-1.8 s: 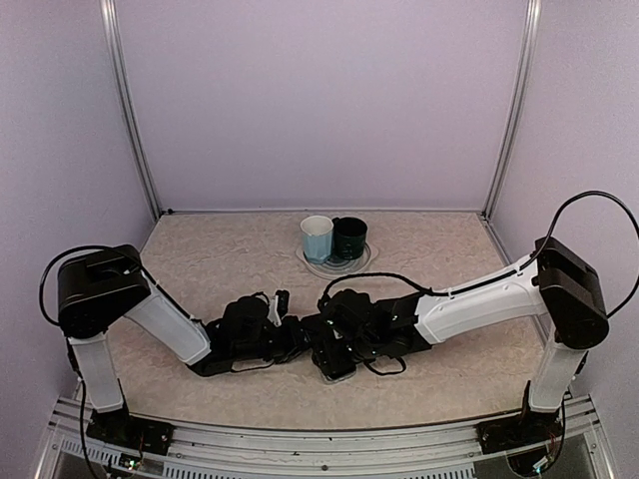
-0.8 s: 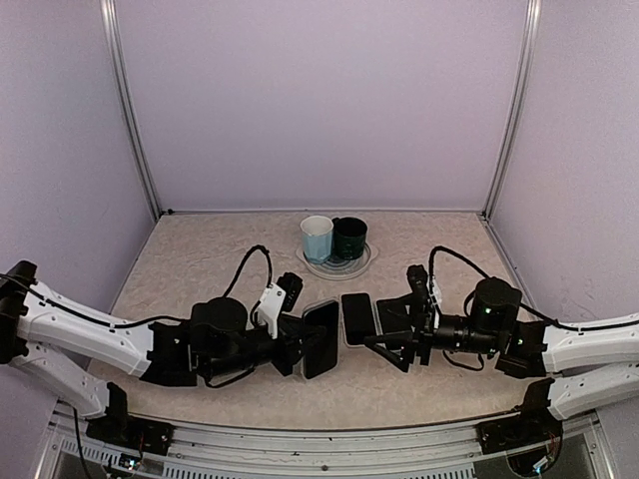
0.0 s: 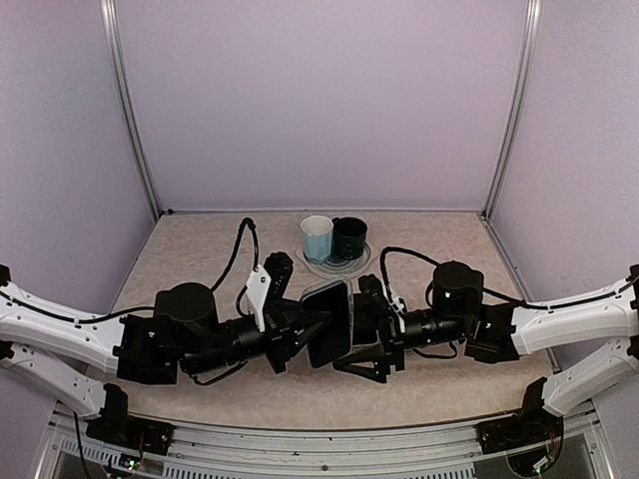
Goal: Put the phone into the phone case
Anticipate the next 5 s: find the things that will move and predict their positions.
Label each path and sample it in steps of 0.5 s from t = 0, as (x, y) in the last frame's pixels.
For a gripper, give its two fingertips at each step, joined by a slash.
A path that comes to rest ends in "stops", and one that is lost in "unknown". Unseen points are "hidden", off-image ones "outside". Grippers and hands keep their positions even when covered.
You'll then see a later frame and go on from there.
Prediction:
black phone: (327, 324) (313, 353) (306, 370) (310, 371) (313, 371) (316, 372) (319, 372) (324, 368) (328, 363) (332, 365) (335, 370)
clear phone case: (329, 323) (313, 353) (306, 370) (310, 371) (313, 371) (316, 371) (319, 371) (324, 367) (328, 362) (332, 364) (335, 369)
robot's left gripper: (325, 310)/(329, 315) (317, 336)/(322, 341) (313, 360)/(316, 365) (315, 362)/(318, 368) (318, 364)/(321, 369) (306, 358)/(318, 382) (308, 366)/(315, 379) (322, 369)/(325, 377) (324, 363)/(329, 370) (329, 349)/(332, 353) (332, 366)/(335, 369)
robot's right gripper: (335, 364)/(333, 323) (362, 347)/(371, 305) (342, 361)/(340, 325) (327, 365)/(323, 346) (327, 362)/(325, 357) (329, 361)/(327, 355) (332, 362)/(330, 357) (334, 360)/(332, 355) (338, 358)/(334, 324) (341, 342)/(342, 329) (345, 352)/(345, 351)

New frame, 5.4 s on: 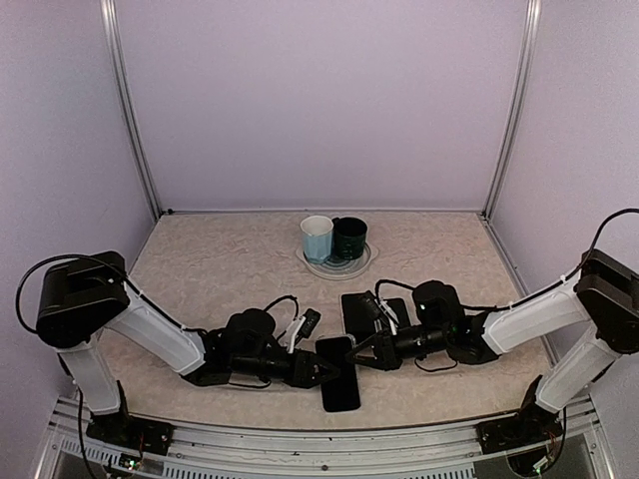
black phone: (337, 373) (340, 372) (343, 373) (344, 373) (344, 373) (345, 373) (345, 373) (345, 371) (345, 363) (349, 340) (354, 320)
clear phone case: (337, 373) (340, 373) (343, 374) (344, 374) (344, 374) (345, 374) (345, 374) (345, 371) (345, 363) (349, 339) (354, 319)
robot's left gripper: (330, 370)/(338, 373) (320, 364)/(343, 366) (307, 354)/(332, 359) (324, 360)/(338, 363) (319, 351)/(333, 354) (330, 357)/(336, 359) (331, 358)/(337, 359) (328, 357)/(335, 358) (309, 335)/(330, 343) (290, 326)/(313, 347) (326, 307)/(348, 344)
robot's right gripper: (347, 358)/(349, 357) (350, 354)/(352, 354) (356, 355)/(371, 351) (361, 355)/(372, 352) (357, 361)/(370, 358) (353, 361)/(367, 358) (347, 359)/(359, 358) (347, 355)/(353, 356) (346, 341)/(347, 341) (350, 331)/(351, 329) (365, 302)/(364, 299)

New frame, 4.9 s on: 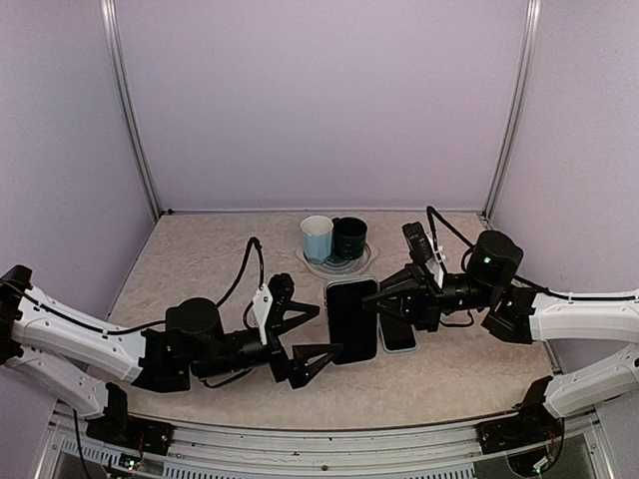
black phone: (352, 321) (361, 316) (362, 314) (363, 322) (366, 328) (370, 324) (370, 321) (370, 321) (371, 324) (365, 324) (354, 314)
clear phone case: (352, 320) (361, 315) (362, 313) (363, 321) (366, 327) (369, 323) (369, 320) (369, 320) (371, 323) (365, 324) (354, 313)
robot's left gripper: (318, 311)/(341, 348) (358, 327)/(360, 332) (358, 326)/(361, 330) (357, 335)/(360, 340) (360, 325)/(371, 346) (365, 336)/(373, 352) (363, 350)/(366, 359) (361, 343)/(369, 363) (372, 332)/(376, 342) (361, 335)/(363, 339) (355, 320)/(357, 324)
robot's right gripper: (364, 301)/(363, 298) (375, 299)/(373, 295) (380, 310)/(369, 287) (358, 307)/(353, 297) (358, 307)/(356, 302) (366, 301)/(363, 296) (367, 299)/(364, 295) (367, 299)/(365, 295) (365, 304)/(362, 299) (387, 334)/(365, 286) (368, 352)/(361, 335)

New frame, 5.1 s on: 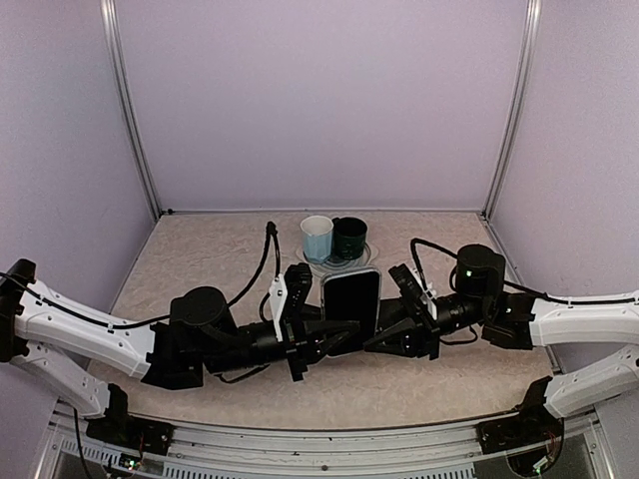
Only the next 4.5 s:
black phone: (350, 311) (350, 309) (350, 311) (353, 321) (355, 323) (351, 313) (342, 303) (320, 322) (311, 331) (310, 332)
clear phone case: (350, 310) (350, 308) (350, 310) (353, 320) (355, 322) (351, 312) (342, 303) (320, 323) (311, 332) (310, 333)
robot's left gripper: (355, 320)/(357, 324) (356, 318)/(358, 322) (355, 319)/(357, 323) (356, 328)/(358, 333) (355, 330)/(360, 344) (350, 344)/(352, 347) (292, 278)/(334, 302) (241, 273)/(284, 277) (233, 281)/(275, 283) (232, 284)/(274, 287)
robot's right gripper: (364, 347)/(361, 339) (372, 349)/(363, 324) (366, 338)/(365, 335) (378, 333)/(367, 302) (369, 309)/(367, 305) (376, 298)/(374, 294) (355, 282)/(356, 280) (321, 305)/(322, 305) (315, 305)/(321, 307) (323, 309)/(332, 309)

